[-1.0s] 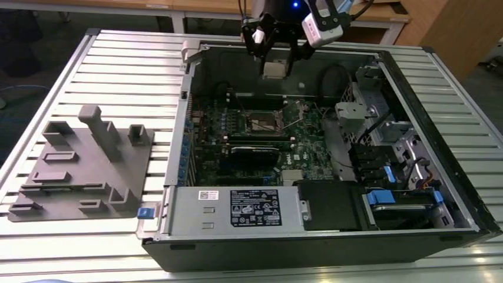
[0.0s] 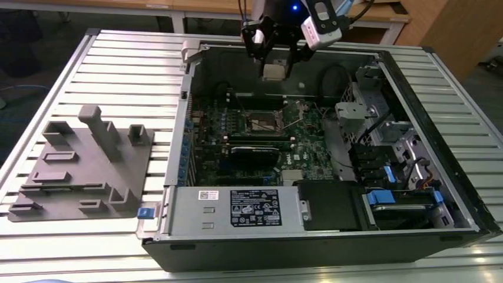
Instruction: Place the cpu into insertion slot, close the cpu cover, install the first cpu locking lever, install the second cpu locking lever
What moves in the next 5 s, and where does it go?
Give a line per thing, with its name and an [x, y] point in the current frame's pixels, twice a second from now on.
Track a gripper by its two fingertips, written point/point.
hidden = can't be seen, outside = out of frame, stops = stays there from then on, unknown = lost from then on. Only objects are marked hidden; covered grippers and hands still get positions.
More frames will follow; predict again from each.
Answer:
silver CPU chip: [273, 72] [273, 73] [273, 74] [273, 74] [273, 75] [273, 75] [273, 77] [273, 79] [272, 81] [272, 82] [272, 85]
gripper: [284, 82]/[262, 81] [284, 82]/[262, 81] [284, 83]/[262, 82] [284, 83]/[262, 82] [284, 84]/[262, 83] [283, 85]/[262, 84] [283, 86]/[262, 85] [283, 88]/[261, 87] [282, 90]/[261, 89] stops

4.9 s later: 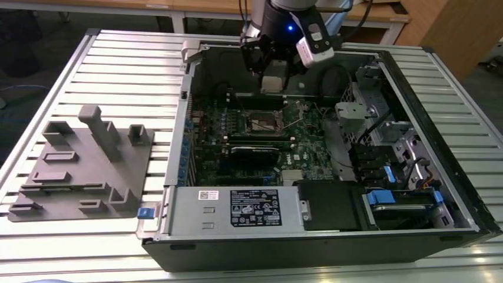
silver CPU chip: [272, 84] [271, 87] [271, 89] [270, 90] [270, 91] [270, 92] [269, 93] stops
gripper: [282, 93]/[261, 92] [281, 95]/[261, 94] [281, 97]/[260, 96] [280, 98]/[260, 97] [280, 99]/[260, 99] [280, 100]/[259, 99] [279, 100]/[259, 100] stops

